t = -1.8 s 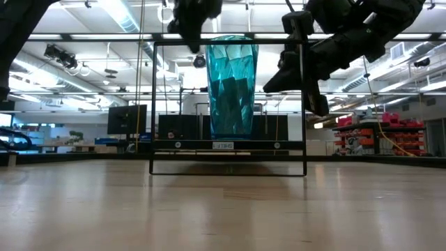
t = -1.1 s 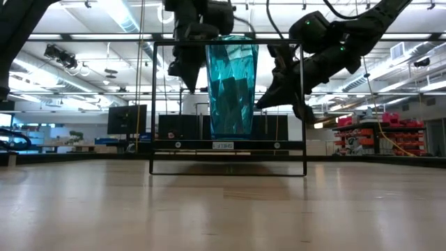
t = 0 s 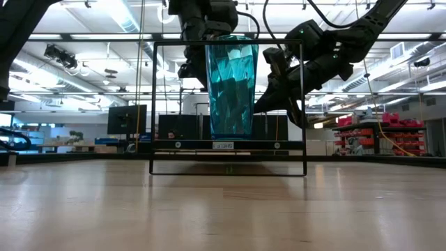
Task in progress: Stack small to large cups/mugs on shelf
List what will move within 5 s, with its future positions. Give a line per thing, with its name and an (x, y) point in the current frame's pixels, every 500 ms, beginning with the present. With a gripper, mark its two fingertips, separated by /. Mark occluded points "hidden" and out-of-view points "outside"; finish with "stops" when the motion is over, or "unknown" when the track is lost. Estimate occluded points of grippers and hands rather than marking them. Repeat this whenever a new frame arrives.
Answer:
robot's left gripper: (211, 90)/(211, 89) (207, 92)/(208, 91) (209, 92)/(210, 92) (215, 92)/(215, 92) (209, 87)/(210, 87) (209, 49)/(210, 48) (180, 19)/(180, 19) outside outside outside outside
robot's right gripper: (253, 111)/(253, 111) (254, 112)/(254, 112) (253, 110)/(253, 110) (251, 109)/(251, 109) (255, 104)/(255, 104) (278, 58)/(278, 59) (294, 20)/(294, 21) outside outside outside outside

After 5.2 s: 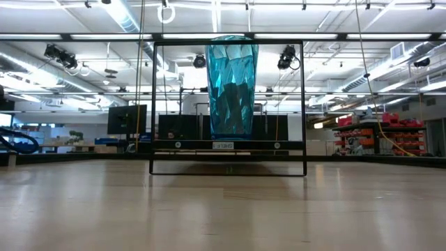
robot's left gripper: outside outside outside outside (117, 29)/(116, 27) (120, 67)/(120, 65) stops
robot's right gripper: outside outside outside outside outside (362, 35)/(361, 36) (361, 50)/(360, 51) stops

